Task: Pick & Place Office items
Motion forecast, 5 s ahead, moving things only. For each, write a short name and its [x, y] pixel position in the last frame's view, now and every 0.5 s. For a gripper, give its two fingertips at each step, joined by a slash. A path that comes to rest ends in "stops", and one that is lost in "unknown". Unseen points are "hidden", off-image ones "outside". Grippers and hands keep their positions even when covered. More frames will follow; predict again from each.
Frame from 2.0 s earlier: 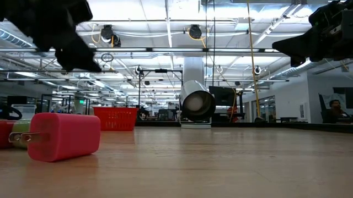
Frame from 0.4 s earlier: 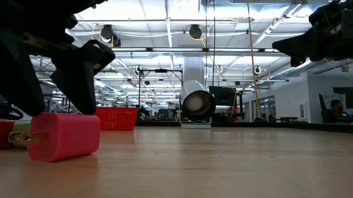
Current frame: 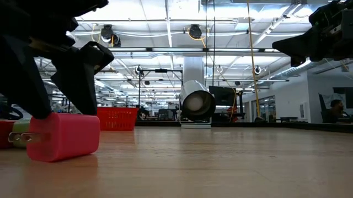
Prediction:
pink wall charger: [63, 137] [72, 136] [83, 134] [91, 133] [105, 112] [126, 40] [125, 29] [118, 65] [110, 86] [103, 104] [106, 109]
robot's left gripper: [98, 110]/[57, 109] [103, 112]/[71, 109] [107, 131]/[74, 129] [113, 126]/[88, 126] [124, 112]/[106, 108] [138, 29]/[133, 9] [127, 33]/[126, 24] [121, 65]/[123, 62] [111, 83]/[115, 79] [106, 102]/[111, 99] [105, 110]/[111, 109]

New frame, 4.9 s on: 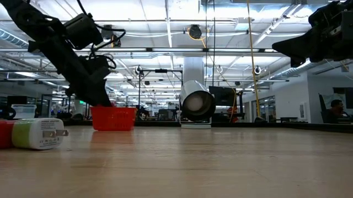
robot's left gripper: [106, 108]/[112, 107] [106, 111]/[112, 110] [108, 109]/[112, 108] [112, 95]/[116, 91] [114, 75]/[117, 69] [117, 71]/[119, 65] [107, 28]/[105, 19] [93, 5]/outside outside [51, 51]/[35, 30] [94, 47]/[79, 24]

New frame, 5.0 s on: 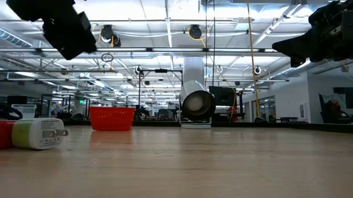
green and white wall charger: [37, 133] [37, 133] [31, 134] [33, 134] [33, 134] [34, 133] [53, 132] [108, 130] stops
robot's left gripper: [94, 47]/[79, 24] [66, 101]/[17, 90] [58, 143]/[18, 147] [49, 147]/[17, 153] [50, 148]/[17, 154] [51, 148]/[16, 154] [72, 137]/[51, 138] [139, 115]/[140, 113] [138, 104]/[139, 99] [114, 104]/[112, 99] [112, 105]/[112, 98]

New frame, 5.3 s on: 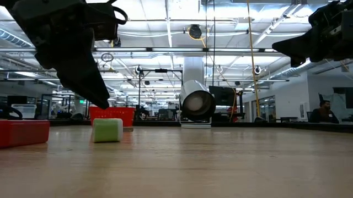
green and white wall charger: [108, 130] [108, 130] [108, 130] [108, 130] [109, 109] [109, 73] [110, 53] [111, 63] [109, 81] [104, 91] [120, 101]
robot's left gripper: [110, 105]/[109, 96] [111, 123]/[110, 123] [115, 135]/[117, 140] [112, 138]/[111, 142] [115, 137]/[115, 139] [132, 55]/[131, 51] [111, 66]/[111, 62] [121, 63]/[121, 58] [112, 88]/[115, 85] [108, 94]/[113, 90] [122, 104]/[129, 102]

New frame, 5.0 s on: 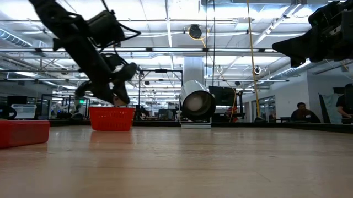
green and white wall charger: [120, 101] [127, 106] hidden hidden hidden hidden hidden hidden hidden hidden hidden
robot's left gripper: [122, 104]/[129, 102] [128, 107]/[136, 106] [124, 108]/[132, 106] [122, 109]/[135, 106] [129, 101]/[137, 100] [132, 60]/[137, 56] [125, 40]/[126, 33] [99, 18]/[95, 6] [65, 53]/[58, 39] [8, 94]/outside outside

